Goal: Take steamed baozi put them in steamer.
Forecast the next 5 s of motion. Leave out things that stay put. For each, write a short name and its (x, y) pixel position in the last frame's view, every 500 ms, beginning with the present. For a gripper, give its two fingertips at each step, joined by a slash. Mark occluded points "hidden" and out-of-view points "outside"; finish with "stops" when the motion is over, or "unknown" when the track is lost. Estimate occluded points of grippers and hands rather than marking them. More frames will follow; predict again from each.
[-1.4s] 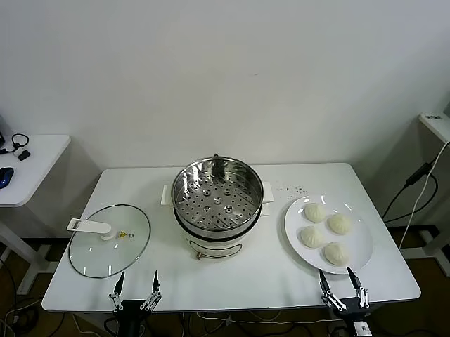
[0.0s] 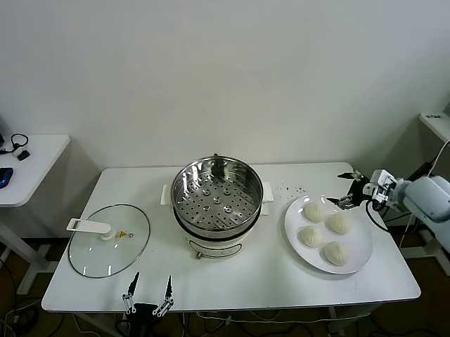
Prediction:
white baozi: (314, 212) (314, 212) (314, 212) (314, 212) (314, 212) (314, 212) (312, 210) (294, 185) (276, 159) (234, 158) (219, 168)
robot's left gripper: (139, 273)/(170, 276) (140, 273)/(171, 278) (140, 276)/(171, 280) (140, 278)/(171, 283) (140, 279)/(171, 285) (141, 279)/(172, 285) (139, 279)/(170, 286) stops
robot's right gripper: (335, 176)/(328, 200) (337, 185)/(345, 209) (332, 193)/(343, 215) (318, 198)/(327, 219) (313, 199)/(322, 219) (311, 202)/(318, 219) (312, 200)/(317, 214) (297, 173)/(306, 187) (260, 148)/(276, 159) (219, 154)/(236, 160) (210, 163)/(226, 169)

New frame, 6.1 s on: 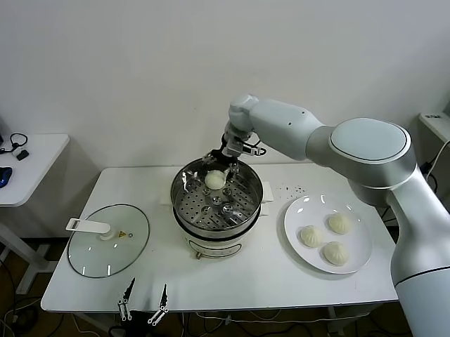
white baozi: (311, 236) (311, 236) (311, 236) (311, 236) (311, 236) (311, 236) (310, 235) (310, 235) (309, 228) (297, 200) (257, 181)
robot's right gripper: (203, 169)/(226, 179) (215, 158)/(239, 171) (247, 158)/(271, 175) (298, 176)/(311, 199) (314, 203)/(324, 226) (312, 216)/(322, 238) (307, 221)/(317, 243) (305, 224)/(313, 242) (306, 219)/(313, 234) (292, 187)/(299, 203) (250, 160)/(256, 177)

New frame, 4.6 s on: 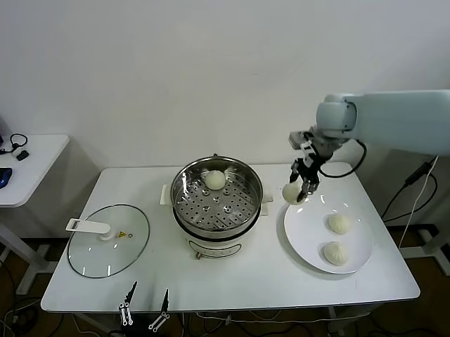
white baozi: (294, 193) (248, 178) (212, 181) (204, 191) (199, 197) (196, 198) stops
robot's right gripper: (286, 179)/(293, 195) (240, 160)/(245, 176) (207, 172)/(211, 188) (199, 183)/(203, 199) (196, 189)/(200, 204) (192, 182)/(198, 204) (208, 171)/(216, 193) (261, 168)/(274, 190) (313, 189)/(328, 213) (335, 214)/(349, 238) (331, 230)/(344, 254)

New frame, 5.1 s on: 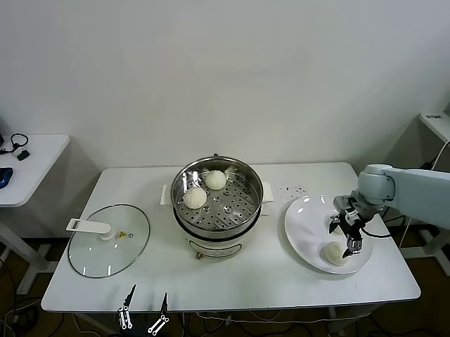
white baozi: (336, 253) (335, 253) (333, 252) (331, 247) (310, 212) (281, 182) (239, 188) (227, 205) (222, 211) (217, 217) (217, 217)
robot's right gripper: (331, 232)/(343, 256) (330, 237)/(342, 261) (330, 240)/(340, 260) (325, 236)/(335, 254) (310, 202)/(323, 219) (268, 168)/(286, 182) (225, 183)/(247, 190) (213, 203)/(236, 207) (207, 210)/(229, 212) (202, 208)/(230, 211) (225, 190)/(253, 198)

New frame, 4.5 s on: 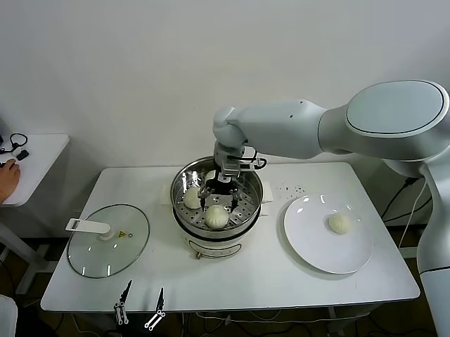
white baozi: (340, 223) (340, 223) (340, 223) (340, 223) (340, 223) (340, 223) (340, 223) (339, 221) (337, 213) (311, 190) (280, 177)
robot's right gripper: (202, 208)/(230, 211) (225, 190)/(253, 198) (283, 173)/(306, 190) (322, 188)/(341, 207) (336, 202)/(353, 222) (338, 205)/(353, 225) (334, 212)/(348, 233) (336, 214)/(345, 230) (333, 206)/(343, 221) (312, 181)/(320, 197) (281, 165)/(286, 183)

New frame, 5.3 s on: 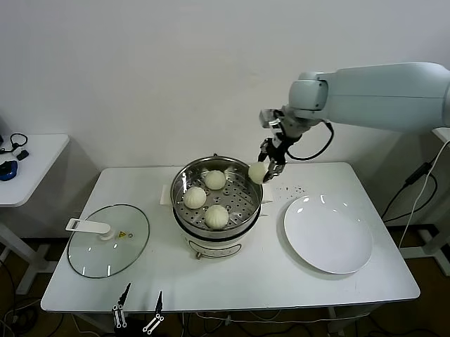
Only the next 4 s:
white baozi: (259, 173) (247, 184) (238, 195) stops
robot's left gripper: (131, 283)/(162, 291) (127, 282)/(158, 290) (126, 283)/(156, 290) (124, 283)/(155, 290) (123, 282)/(154, 289) (123, 280)/(154, 287) (124, 279)/(155, 286) stops
robot's right gripper: (260, 162)/(265, 179) (238, 174)/(242, 190) (236, 185)/(240, 201) (235, 180)/(241, 202) (240, 161)/(243, 184) (244, 133)/(236, 158) (278, 126)/(259, 149) (300, 131)/(272, 148) (320, 174)/(290, 182)

